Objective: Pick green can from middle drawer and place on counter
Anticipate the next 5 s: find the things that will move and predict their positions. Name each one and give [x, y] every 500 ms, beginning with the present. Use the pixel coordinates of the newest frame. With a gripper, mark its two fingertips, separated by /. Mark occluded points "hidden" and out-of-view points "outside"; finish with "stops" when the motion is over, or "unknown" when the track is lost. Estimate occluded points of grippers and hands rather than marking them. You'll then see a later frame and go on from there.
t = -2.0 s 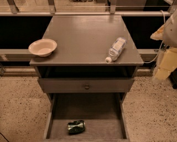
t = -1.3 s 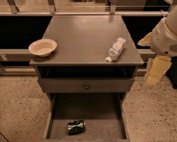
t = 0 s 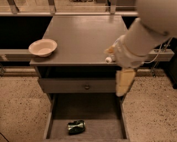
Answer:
robot gripper with yellow fingers: [105, 52]/[119, 95] [83, 56]/[98, 96] [76, 63]/[90, 102] [76, 72]/[88, 110] [77, 81]/[89, 118] [76, 91]/[86, 127] [76, 101]/[84, 135] [75, 106]/[81, 137] [75, 111]/[78, 139] [76, 114]/[78, 138] [76, 116]/[77, 136]

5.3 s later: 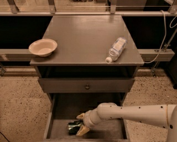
green can: [76, 127] [76, 127] [76, 127] [76, 128] [75, 130] [75, 131] [76, 124] [81, 110] [87, 91] [92, 74] [91, 62]
robot gripper with yellow fingers: [77, 117]/[77, 135] [76, 115]/[77, 133] [75, 116]/[77, 134] [73, 119]/[76, 135] [73, 123]/[74, 136] [73, 125]/[74, 137] [74, 118]/[76, 130] [78, 104]/[80, 116] [84, 84]/[87, 97] [88, 66]/[91, 80] [87, 54]/[90, 68]

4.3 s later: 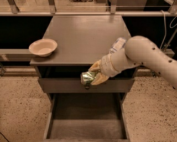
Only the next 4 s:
green can: [92, 77] [91, 66] [90, 54] [88, 45] [86, 42] [85, 41] [84, 41] [83, 40] [85, 44]
robot gripper with yellow fingers: [88, 70]/[92, 84] [88, 58]/[91, 72] [87, 46]/[89, 60] [85, 36]/[87, 50] [83, 34]/[84, 47] [82, 33]/[82, 46] [81, 34]/[82, 46] [81, 29]/[81, 46] [82, 23]/[84, 54]

